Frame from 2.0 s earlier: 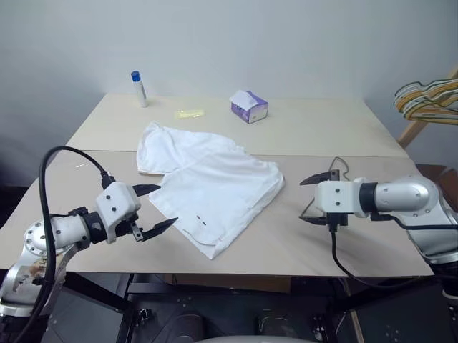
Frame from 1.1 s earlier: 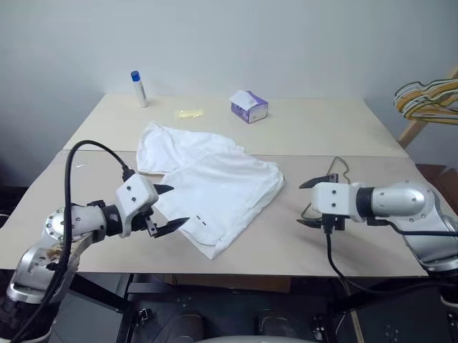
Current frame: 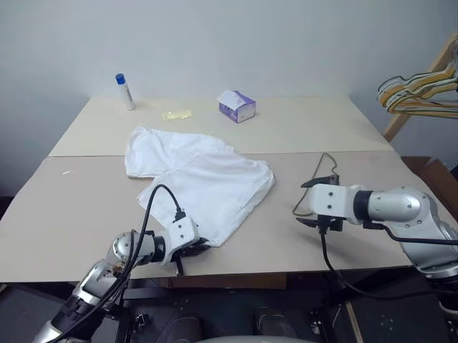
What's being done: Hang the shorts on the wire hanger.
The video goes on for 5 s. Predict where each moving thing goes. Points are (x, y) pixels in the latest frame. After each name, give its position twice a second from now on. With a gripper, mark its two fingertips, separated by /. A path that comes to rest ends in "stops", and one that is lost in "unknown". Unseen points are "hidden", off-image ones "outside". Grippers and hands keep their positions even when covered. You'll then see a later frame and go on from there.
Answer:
white shorts: (198, 182) (190, 181) (187, 180) (190, 181) (201, 190) (201, 208) (200, 212) (200, 212) (198, 212) (193, 214) (191, 214)
green wire hanger: (327, 189) (321, 187) (324, 187) (328, 189) (329, 189) (327, 189) (327, 189) (327, 189) (326, 187) (324, 185) (321, 181)
left gripper: (208, 241)/(211, 246) (181, 232)/(184, 237) (162, 224)/(166, 230) (159, 226)/(162, 231) (153, 237)/(156, 243) (136, 259)/(136, 272) (142, 239)/(141, 277) (167, 201)/(174, 239) (177, 193)/(186, 231) (186, 192)/(193, 230) (189, 184)/(199, 220)
right gripper: (300, 186)/(296, 218) (283, 180)/(281, 207) (259, 180)/(260, 197) (261, 193)/(262, 196) (275, 214)/(277, 217) (273, 231)/(276, 241) (282, 215)/(290, 245) (281, 204)/(294, 219) (290, 202)/(298, 210) (294, 197)/(298, 201) (297, 191)/(299, 195)

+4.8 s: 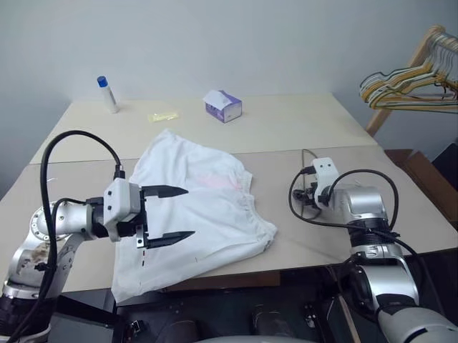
green wire hanger: (322, 184) (319, 175) (311, 146) (257, 121) (226, 107) (223, 110) (211, 106) (192, 97) (187, 95) (189, 97) (204, 80)
left gripper: (189, 191)/(196, 232) (189, 172)/(204, 202) (193, 149)/(213, 161) (211, 122)/(220, 127) (220, 106)/(223, 108) (215, 108)/(218, 109) (197, 103)/(200, 105) (170, 94)/(173, 96) (162, 92)/(165, 95) (163, 93)/(167, 96) (180, 113)/(185, 126)
right gripper: (295, 194)/(298, 197) (299, 187)/(302, 191) (301, 166)/(304, 169) (265, 156)/(265, 159) (244, 149)/(241, 155) (247, 148)/(234, 167) (245, 158)/(233, 179) (241, 176)/(235, 192) (235, 180)/(234, 193) (231, 183)/(230, 189) (231, 172)/(230, 175)

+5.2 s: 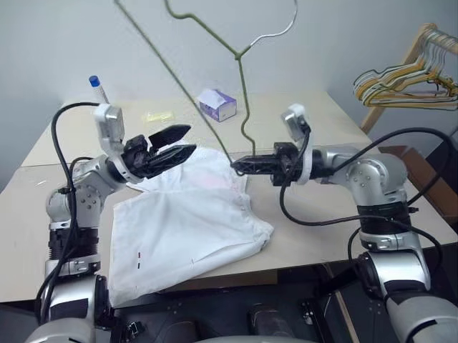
white shorts: (187, 215) (190, 214) (190, 214) (189, 214) (188, 215) (188, 215) (188, 212) (188, 208) (189, 207) stops
green wire hanger: (213, 68) (293, 169) (305, 203) (300, 204) (291, 204) (285, 202) (279, 201) (273, 194) (278, 190) (282, 186) (274, 182)
left gripper: (191, 126)/(197, 146) (186, 179)/(195, 207) (190, 195)/(195, 226) (192, 199)/(196, 230) (193, 202)/(198, 232) (194, 204)/(199, 234) (196, 208)/(201, 238) (198, 212)/(203, 242) (198, 212)/(204, 244) stops
right gripper: (231, 164)/(230, 166) (302, 215)/(301, 218) (322, 247)/(322, 249) (321, 246)/(321, 249) (318, 243)/(318, 246) (314, 241)/(315, 244) (307, 239)/(308, 242) (301, 230)/(301, 233) (302, 226)/(303, 229) (304, 222)/(305, 225) (298, 216)/(299, 219)

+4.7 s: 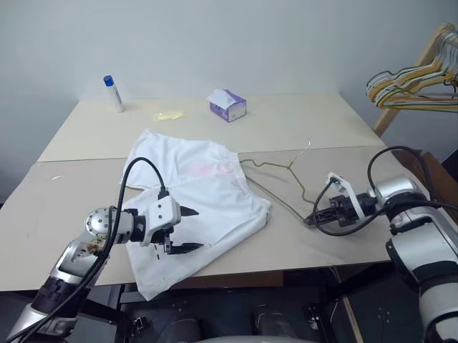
white shorts: (191, 206) (191, 206) (192, 207) (192, 201) (191, 196) (180, 198) (169, 206) (165, 210) (164, 211) (164, 211) (161, 208)
green wire hanger: (282, 184) (269, 180) (256, 175) (248, 158) (241, 142) (230, 141) (217, 148) (207, 153) (203, 155) (201, 153) (193, 141)
left gripper: (200, 214)/(205, 245) (199, 217)/(205, 248) (199, 219)/(205, 250) (199, 217)/(205, 249) (198, 213)/(204, 245) (178, 151)/(187, 186) (163, 101)/(171, 137) (172, 121)/(173, 147) (175, 137)/(175, 150) (170, 138)/(174, 149) (158, 129)/(163, 140)
right gripper: (303, 219)/(304, 222) (295, 214)/(295, 217) (285, 209)/(286, 212) (276, 194)/(276, 197) (268, 181)/(268, 183) (264, 177)/(264, 180) (257, 178)/(258, 181) (249, 181)/(250, 184) (248, 181)/(248, 186) (249, 174)/(247, 182) (275, 152)/(264, 169)

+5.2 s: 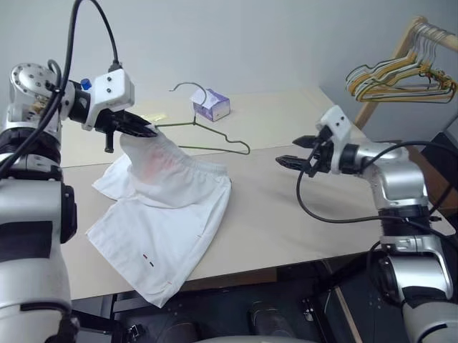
white shorts: (160, 207) (160, 204) (161, 205) (182, 205) (202, 212) (204, 214) (211, 213) (216, 204) stops
green wire hanger: (190, 135) (188, 125) (187, 127) (187, 132) (197, 144) (198, 155) (196, 159) (204, 161) (207, 160) stops
left gripper: (152, 124)/(158, 135) (149, 114)/(155, 126) (148, 119)/(156, 130) (144, 129)/(153, 140) (154, 146)/(163, 156) (155, 154)/(164, 164) (154, 157)/(162, 167) (164, 159)/(171, 168) (167, 157)/(174, 166) stops
right gripper: (292, 141)/(276, 159) (229, 179)/(220, 184) (221, 177)/(221, 180) (246, 169)/(247, 172) (266, 171)/(267, 174) (270, 171)/(270, 174) (276, 165)/(277, 168) (263, 143)/(258, 150) (249, 144)/(245, 150) (252, 149)/(248, 164) (254, 157)/(246, 168)

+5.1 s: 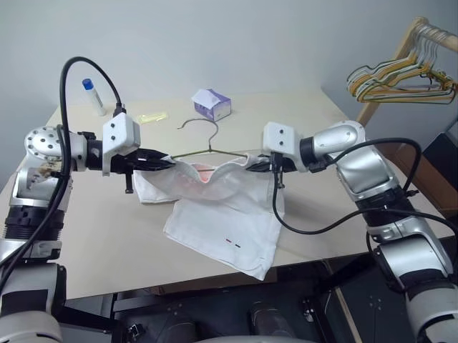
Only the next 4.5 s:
white shorts: (219, 204) (218, 202) (233, 189) (307, 169) (369, 162) (399, 165) (401, 172) (398, 174) (400, 184) (406, 200)
green wire hanger: (210, 161) (216, 155) (258, 126) (378, 127) (436, 129) hidden hidden hidden hidden hidden
left gripper: (169, 155)/(176, 165) (157, 106)/(172, 140) (166, 111)/(180, 147) (192, 117)/(203, 154) (199, 118)/(210, 156) (200, 122)/(211, 161) (200, 122)/(211, 162) (198, 116)/(211, 156) (183, 131)/(199, 166) (159, 158)/(179, 184)
right gripper: (254, 159)/(245, 169) (260, 159)/(251, 169) (288, 159)/(282, 163) (363, 163)/(358, 170) (404, 166)/(401, 173) outside outside (447, 129)/(438, 144) (398, 132)/(383, 155) (328, 139)/(311, 167)

